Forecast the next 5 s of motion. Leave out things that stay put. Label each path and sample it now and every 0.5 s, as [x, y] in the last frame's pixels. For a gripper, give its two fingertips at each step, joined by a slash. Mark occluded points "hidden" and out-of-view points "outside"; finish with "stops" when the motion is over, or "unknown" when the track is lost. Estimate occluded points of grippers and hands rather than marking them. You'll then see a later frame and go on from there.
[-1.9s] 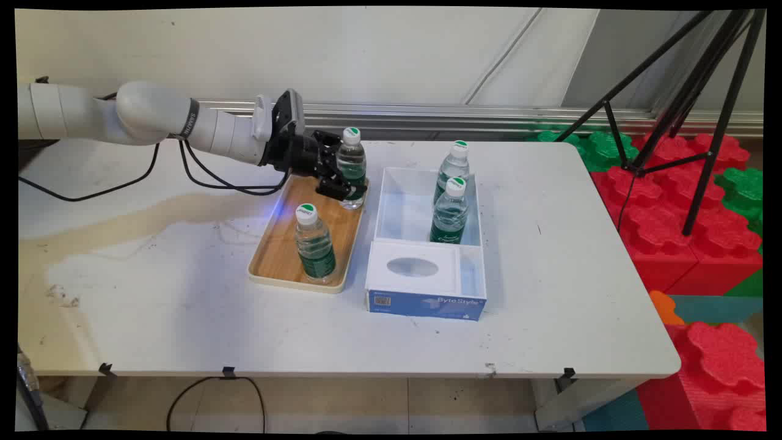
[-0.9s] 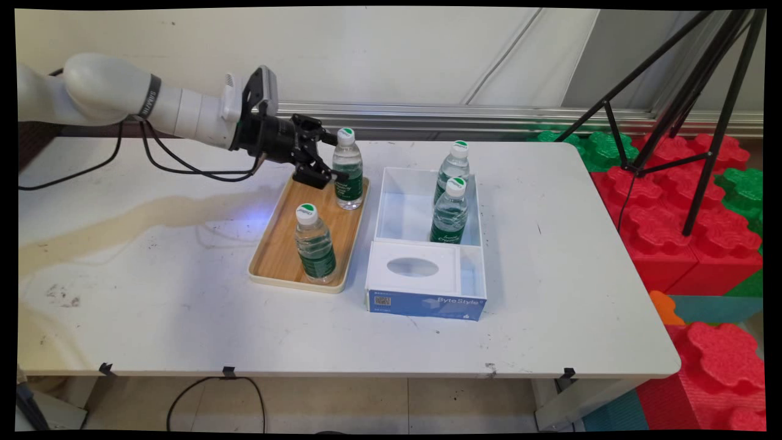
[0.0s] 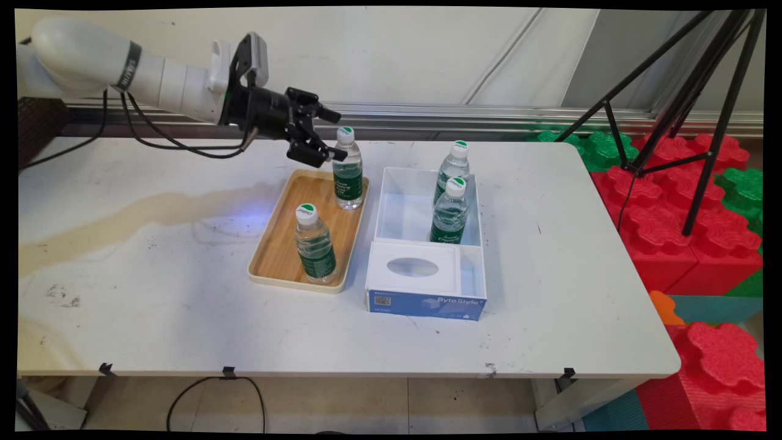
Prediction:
black robot gripper: [347, 155]/[340, 119] [351, 145]/[345, 106] [363, 144]/[356, 105] [379, 159]/[369, 120] [398, 171]/[387, 133] [418, 182]/[405, 145] [434, 193]/[419, 156] [439, 200]/[425, 164] [445, 208]/[430, 172] [450, 214]/[434, 180] [456, 220]/[440, 187]

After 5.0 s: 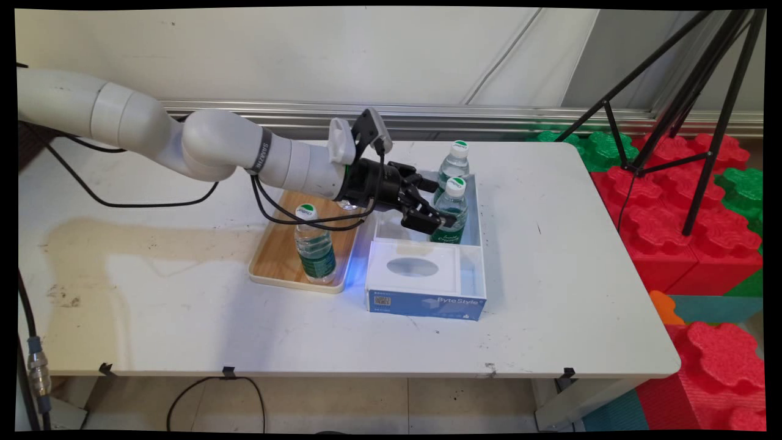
water bottle with green label: [450, 216] [450, 216] [450, 216] [450, 216] [450, 215] [453, 208] [463, 189] [468, 161] [453, 136] [421, 117] [381, 109]
black robot gripper: [456, 220]/[440, 187] [460, 225]/[444, 192] [465, 229]/[449, 197] [468, 228]/[455, 202] [468, 225]/[457, 203] [470, 217]/[460, 194] [482, 198]/[470, 174] [489, 171]/[477, 146] [474, 147]/[463, 120] [442, 128]/[431, 100] [401, 122]/[392, 92]

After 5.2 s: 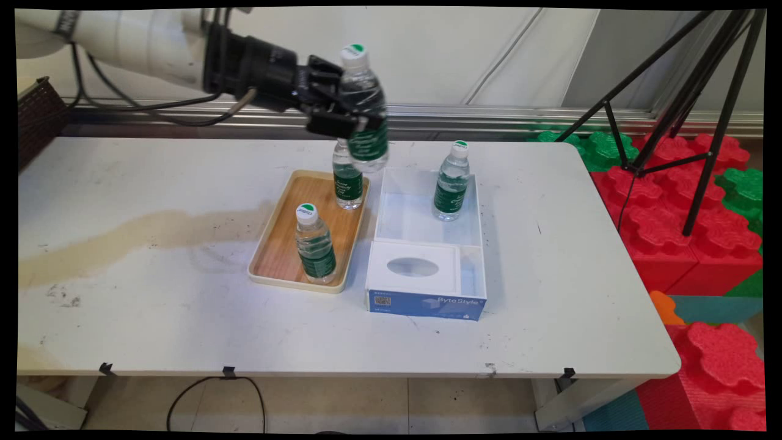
water bottle with green label: [363, 110] [327, 123] [308, 136] [300, 144] [291, 151] [283, 151] [282, 145] [282, 144] [286, 148] [289, 154] [291, 158]
black robot gripper: [381, 123]/[374, 93] [343, 135]/[338, 107] [324, 147]/[320, 119] [316, 154]/[312, 127] [306, 160]/[303, 133] [298, 159]/[295, 133] [297, 151]/[294, 127] [297, 150]/[293, 126] [300, 153]/[296, 130] [303, 159]/[299, 137] [304, 163]/[301, 141]

